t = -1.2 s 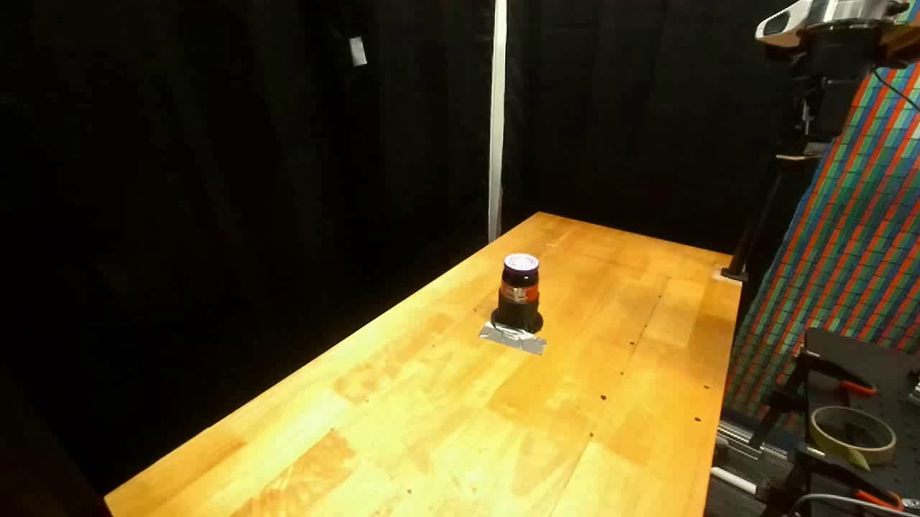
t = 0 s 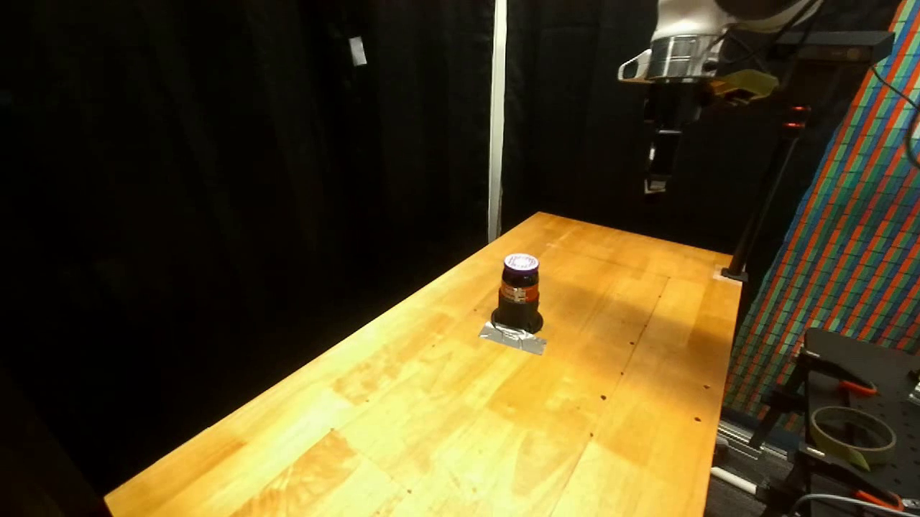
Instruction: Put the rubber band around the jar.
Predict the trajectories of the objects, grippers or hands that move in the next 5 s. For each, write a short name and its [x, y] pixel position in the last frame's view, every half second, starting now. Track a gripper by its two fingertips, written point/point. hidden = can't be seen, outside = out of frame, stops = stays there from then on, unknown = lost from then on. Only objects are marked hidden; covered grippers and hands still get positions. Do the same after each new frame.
thin pale rubber band: [655, 187] [561, 218] [511, 246] [505, 259] [505, 269] [508, 270] [511, 271] [519, 274] [530, 279] [534, 280] [537, 275]
gripper: [652, 193]/[654, 204] [566, 214]/[557, 230] [515, 241]/[504, 257] [514, 260]/[504, 277] [514, 263]/[505, 281] [513, 271]/[503, 291] [524, 267]/[513, 291] [537, 263]/[523, 287] [546, 272]/[530, 297] [550, 274]/[531, 300] [570, 280]/[558, 299]

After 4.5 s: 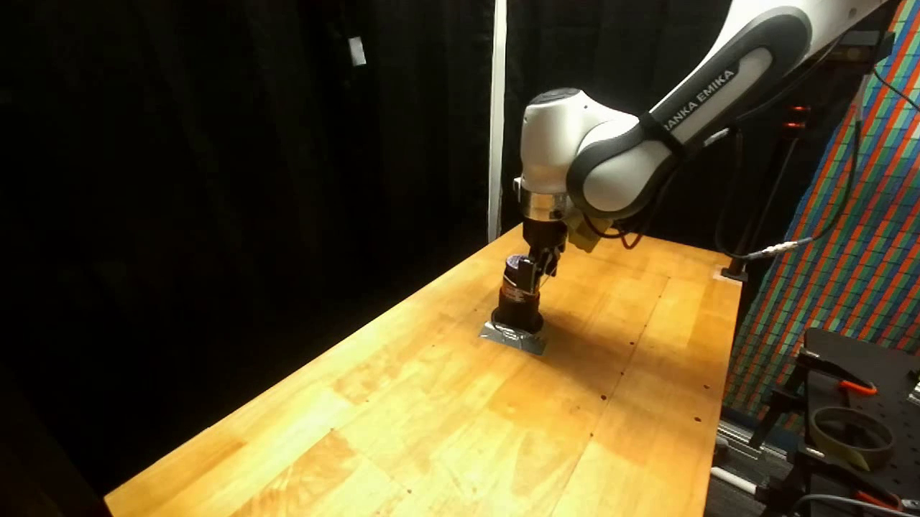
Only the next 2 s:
gripper: [549, 274]/[530, 299] [569, 279]/[556, 300] [577, 269]/[574, 274] [572, 253]/[570, 257] [567, 249]/[565, 253]

